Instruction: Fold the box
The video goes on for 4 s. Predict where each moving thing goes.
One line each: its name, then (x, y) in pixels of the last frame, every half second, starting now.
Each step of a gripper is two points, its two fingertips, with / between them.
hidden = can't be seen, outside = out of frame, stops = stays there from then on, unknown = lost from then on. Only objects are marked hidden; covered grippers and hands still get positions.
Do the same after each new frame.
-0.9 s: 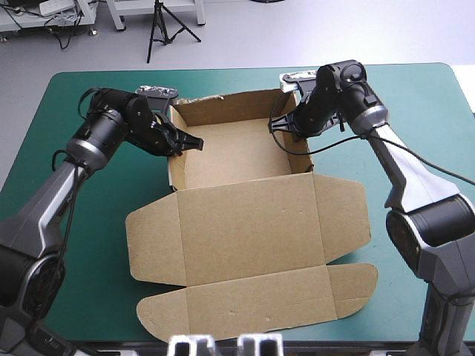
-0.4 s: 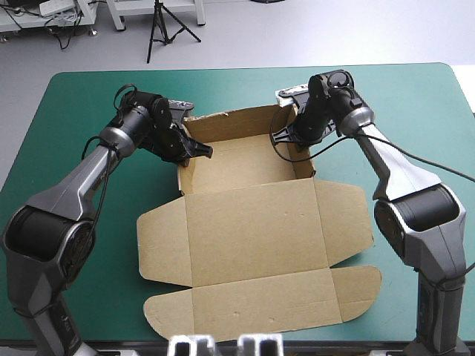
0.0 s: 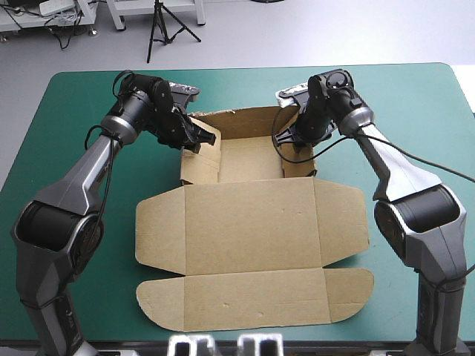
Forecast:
brown cardboard box: (252, 222) (252, 222) (252, 222) (267, 216) (334, 191) (370, 194) (394, 196) stops
left gripper: (186, 131)/(195, 146) (151, 106)/(169, 126) (118, 108)/(138, 136) (90, 230)/(96, 285) (78, 255)/(88, 311) (73, 253)/(86, 310) (78, 255)/(88, 314) (116, 280)/(116, 341) (121, 290)/(121, 353)
right gripper: (296, 146)/(303, 145) (295, 127)/(316, 126) (295, 117)/(323, 116) (312, 142)/(321, 140) (382, 115)/(389, 115) (431, 127)/(440, 129) (457, 105)/(474, 112) (400, 249)/(429, 217) (381, 308)/(411, 279)

